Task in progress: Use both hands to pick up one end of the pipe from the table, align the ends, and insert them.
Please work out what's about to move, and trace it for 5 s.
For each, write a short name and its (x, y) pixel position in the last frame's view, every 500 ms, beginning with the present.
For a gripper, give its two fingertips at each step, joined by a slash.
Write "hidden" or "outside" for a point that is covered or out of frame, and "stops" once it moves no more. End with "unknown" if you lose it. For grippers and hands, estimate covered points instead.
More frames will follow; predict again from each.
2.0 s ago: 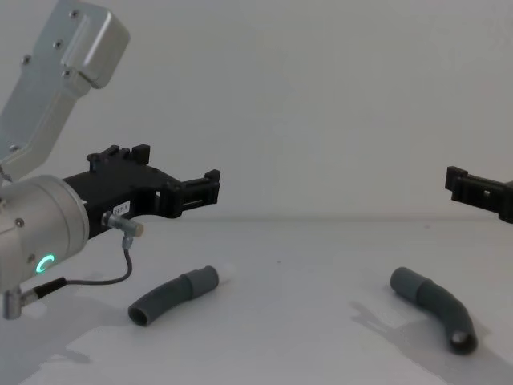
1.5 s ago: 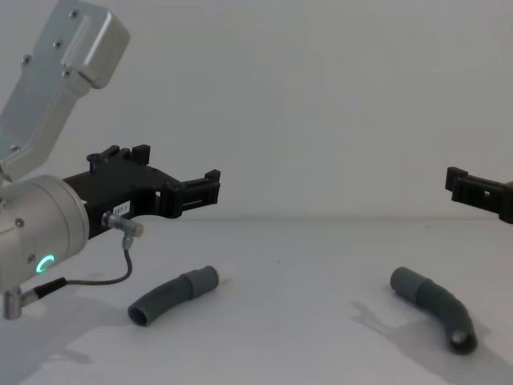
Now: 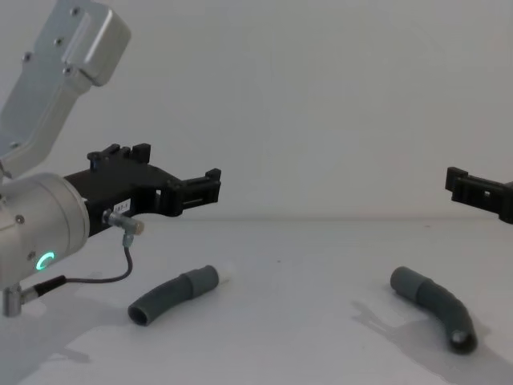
left gripper: (217, 190)/(146, 154) (210, 206)/(144, 171) (203, 222)/(143, 189) (196, 237)/(141, 206) (194, 247)/(139, 217) (191, 257)/(137, 228) (193, 265)/(140, 237) (203, 272)/(149, 245) (213, 279)/(158, 252) (216, 285)/(162, 259) (215, 288)/(163, 263)

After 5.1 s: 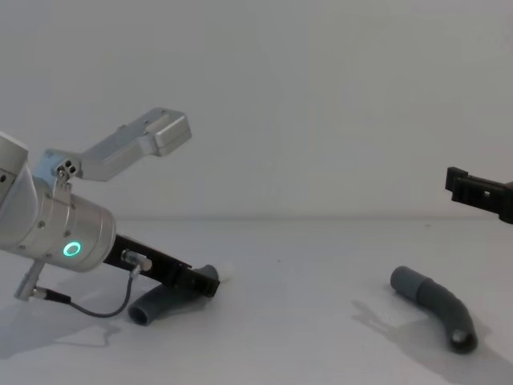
left gripper: (215, 289)/(163, 264) (205, 285)/(175, 270) (200, 283)/(181, 273) stops
right gripper: (450, 179)/(511, 173) (450, 179)/(511, 173) (437, 192)/(501, 184) (415, 213)/(481, 203) (404, 239)/(469, 229) (397, 266)/(459, 256) (390, 293)/(449, 283) (393, 296)/(448, 287) (396, 300)/(446, 290) (402, 301)/(441, 293) (410, 299)/(432, 294)

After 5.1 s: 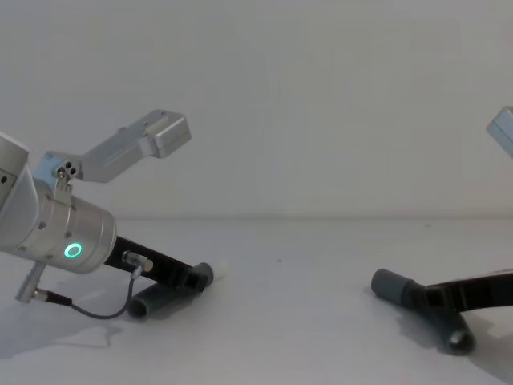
gray hose with white connector: (176, 287) (176, 286) (191, 260) (203, 238) (201, 239) (200, 240) (207, 243) (212, 246) stops
gray hose with gray socket: (428, 305) (423, 293) (417, 238) (413, 193) (414, 204) (415, 236) (403, 254) (390, 259) (382, 265) (375, 270) (372, 275)
left gripper: (200, 283)/(181, 273) (202, 282)/(183, 272) (219, 259)/(202, 244) (232, 239)/(219, 220) (229, 243)/(220, 219) (228, 245)/(222, 220) (235, 249)/(230, 223) (239, 252)/(235, 225) stops
right gripper: (412, 298)/(430, 294) (407, 286)/(426, 282) (402, 232)/(421, 228) (400, 187)/(417, 183) (398, 197)/(410, 189) (396, 230)/(404, 218) (382, 248)/(389, 235) (368, 254)/(374, 240) (360, 260)/(367, 247) (355, 266)/(362, 252) (353, 271)/(360, 258)

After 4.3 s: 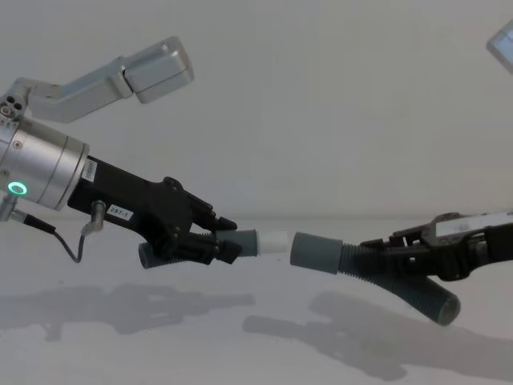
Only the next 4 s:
gray hose with white connector: (211, 246) (210, 248) (209, 250) (209, 252) (210, 255) (213, 256) (216, 257) (216, 269) (216, 274)
gray hose with gray socket: (377, 268) (374, 273) (370, 278) (370, 279) (367, 275) (362, 273) (358, 272) (354, 269) (353, 269)
left gripper: (237, 253)/(235, 226) (236, 254)/(234, 228) (236, 256)/(233, 230) (236, 259)/(234, 233) (236, 262)/(235, 235) (238, 262)/(237, 236) (241, 262)/(240, 237) (241, 276)/(242, 249) (241, 280)/(242, 253)
right gripper: (356, 264)/(362, 250) (354, 269)/(361, 256) (352, 274)/(359, 261) (351, 275)/(358, 263) (348, 271)/(356, 259) (343, 270)/(351, 258) (338, 268)/(346, 257) (334, 265)/(342, 253) (333, 264)/(340, 251)

